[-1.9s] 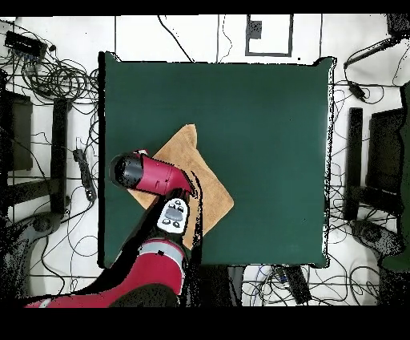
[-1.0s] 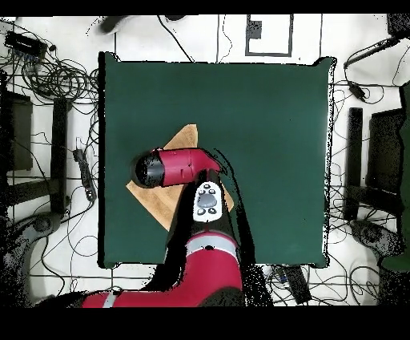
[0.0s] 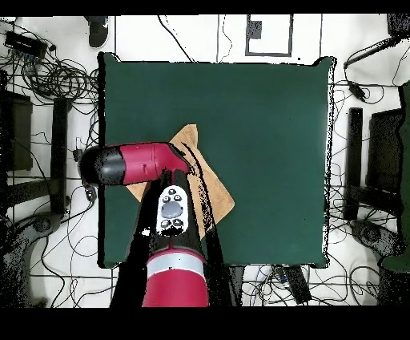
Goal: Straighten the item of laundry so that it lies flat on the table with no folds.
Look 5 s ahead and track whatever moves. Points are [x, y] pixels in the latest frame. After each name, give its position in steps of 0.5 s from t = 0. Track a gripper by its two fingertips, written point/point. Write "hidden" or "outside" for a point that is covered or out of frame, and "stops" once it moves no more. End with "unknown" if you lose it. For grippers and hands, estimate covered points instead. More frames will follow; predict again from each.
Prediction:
gripper: [135, 156]/[145, 165] [137, 162]/[146, 171] [134, 168]/[143, 177] [128, 176]/[137, 185] [127, 180]/[135, 189] [128, 182]/[133, 187] [130, 183]/[130, 183] [130, 183]/[130, 183] [130, 183]/[130, 183] [130, 183]/[130, 183] [129, 193]/[129, 193]

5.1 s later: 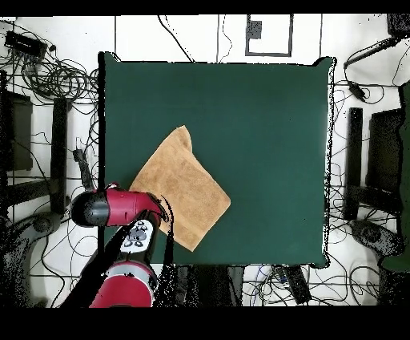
tan towel: [178, 193] [174, 195] [172, 195] [158, 200] [141, 208] stops
gripper: [129, 195]/[129, 195] [126, 202]/[126, 202] [125, 202]/[125, 202] [107, 209]/[107, 209] [95, 222]/[96, 223] [101, 222]/[106, 232] [100, 222]/[105, 232] [102, 222]/[108, 233] [106, 224]/[110, 236] [93, 231]/[98, 243] [85, 240]/[90, 252]

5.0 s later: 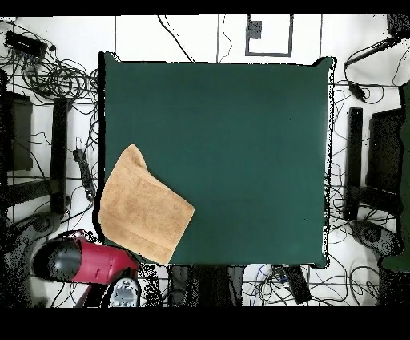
gripper: [84, 238]/[89, 250] [109, 240]/[117, 251] [126, 203]/[131, 215] [130, 193]/[130, 206] [145, 176]/[144, 189] [151, 160]/[150, 173] [144, 136]/[144, 149] [125, 130]/[126, 143] [128, 141]/[128, 153] [137, 141]/[137, 153] [133, 134]/[133, 147]

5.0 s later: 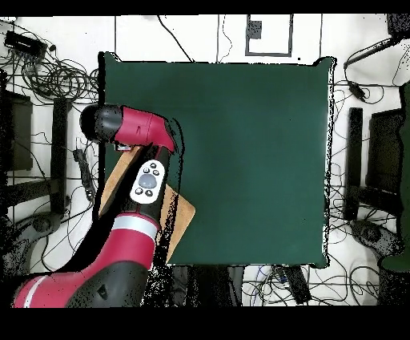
gripper: [132, 134]/[132, 146] [124, 137]/[124, 149] [125, 137]/[125, 149] [121, 139]/[121, 151] [111, 135]/[112, 147] [112, 121]/[112, 135] [117, 118]/[118, 131] [119, 119]/[120, 132] [129, 120]/[129, 134] [132, 122]/[132, 135] [134, 122]/[134, 135]

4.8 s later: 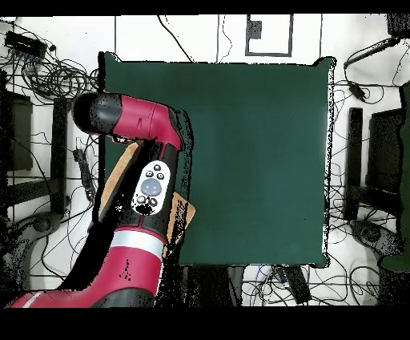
gripper: [133, 123]/[133, 136] [136, 117]/[137, 131] [147, 114]/[148, 126] [154, 115]/[154, 127] [151, 118]/[151, 130] [151, 117]/[151, 129] [150, 117]/[150, 129] [144, 120]/[144, 133] [142, 124]/[142, 136] [145, 125]/[145, 138] [145, 131]/[145, 144]

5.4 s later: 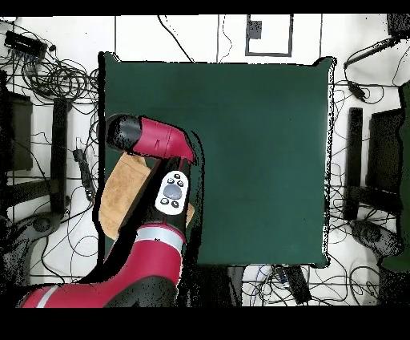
gripper: [143, 135]/[143, 148] [139, 136]/[138, 148] [137, 137]/[137, 150] [141, 137]/[140, 148] [141, 136]/[140, 148] [139, 143]/[139, 144] [139, 144]/[139, 144] [142, 144]/[142, 144] [159, 151]/[159, 151] [171, 140]/[171, 140] [156, 134]/[157, 147]

